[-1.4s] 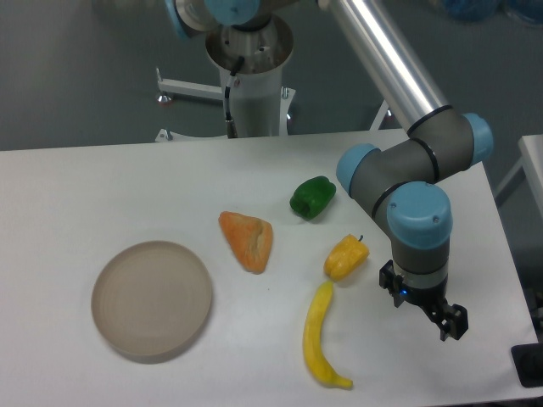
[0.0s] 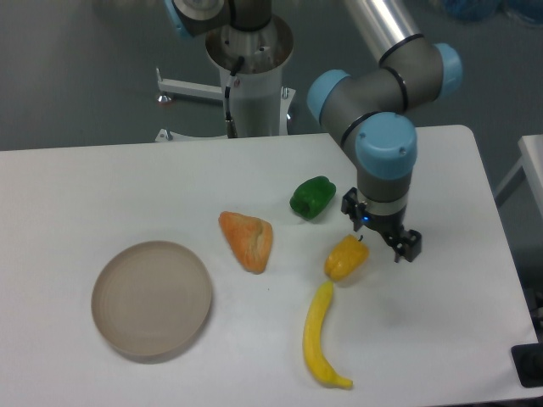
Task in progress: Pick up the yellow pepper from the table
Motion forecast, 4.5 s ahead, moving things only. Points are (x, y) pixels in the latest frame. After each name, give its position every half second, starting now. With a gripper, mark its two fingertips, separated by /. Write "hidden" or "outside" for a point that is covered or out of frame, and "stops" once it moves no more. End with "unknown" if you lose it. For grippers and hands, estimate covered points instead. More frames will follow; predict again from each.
yellow pepper: (346, 258) (346, 258) (344, 259) (346, 259) (348, 259) (352, 262) (361, 276) (365, 285) stops
gripper: (399, 255)/(360, 226) (368, 256)/(335, 226) (364, 261)/(332, 231) (361, 261)/(329, 232) (357, 258)/(336, 240) (372, 259)/(355, 245) (384, 277)/(365, 263) (381, 286)/(362, 272) stops

